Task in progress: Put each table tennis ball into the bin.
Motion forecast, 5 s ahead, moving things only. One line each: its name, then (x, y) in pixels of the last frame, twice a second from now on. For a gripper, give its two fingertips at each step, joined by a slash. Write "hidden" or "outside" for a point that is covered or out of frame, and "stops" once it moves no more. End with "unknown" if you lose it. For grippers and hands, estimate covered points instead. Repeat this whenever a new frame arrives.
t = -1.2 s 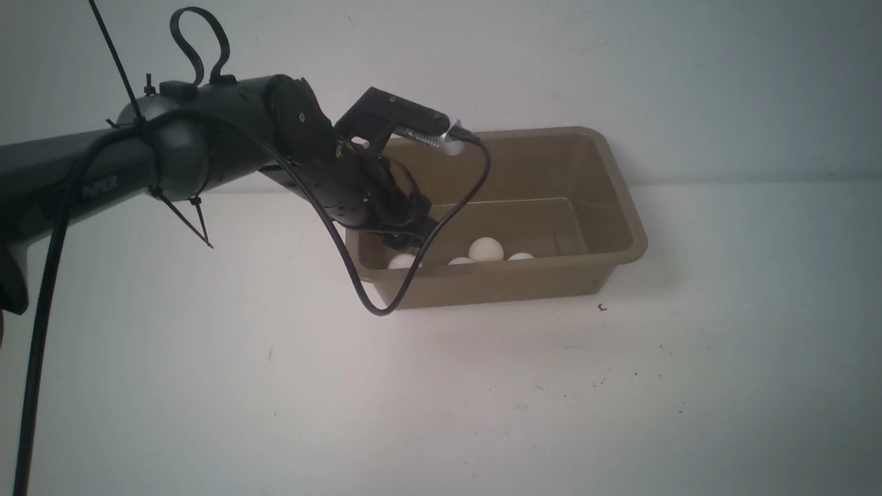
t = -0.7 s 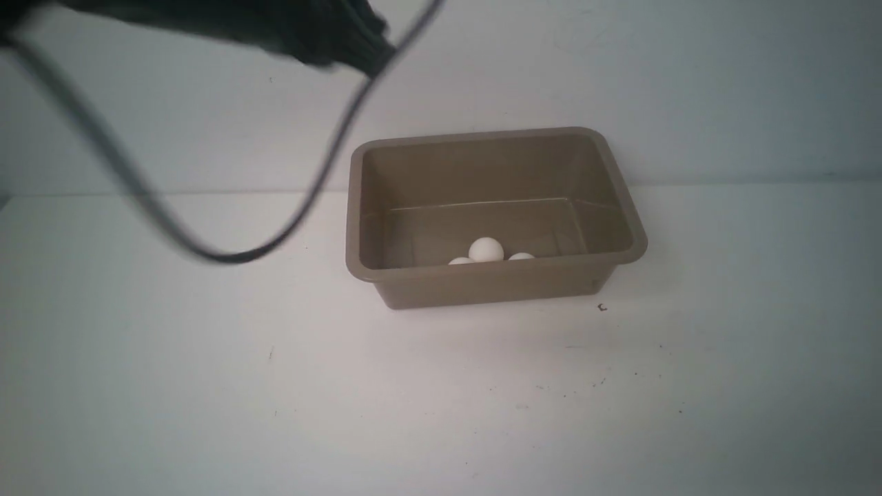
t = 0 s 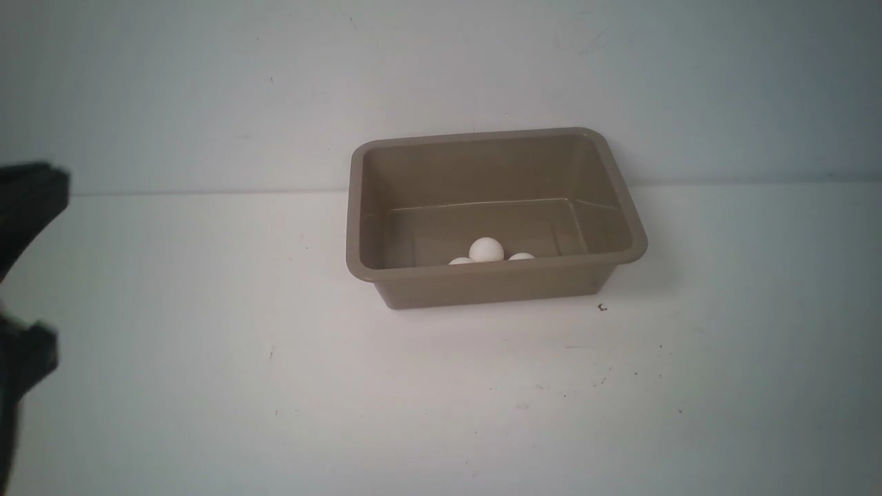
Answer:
robot's left gripper: (65, 185)/(65, 185) (4, 352)/(4, 352) (12, 444)/(12, 444) (5, 435)/(5, 435) outside outside outside stops

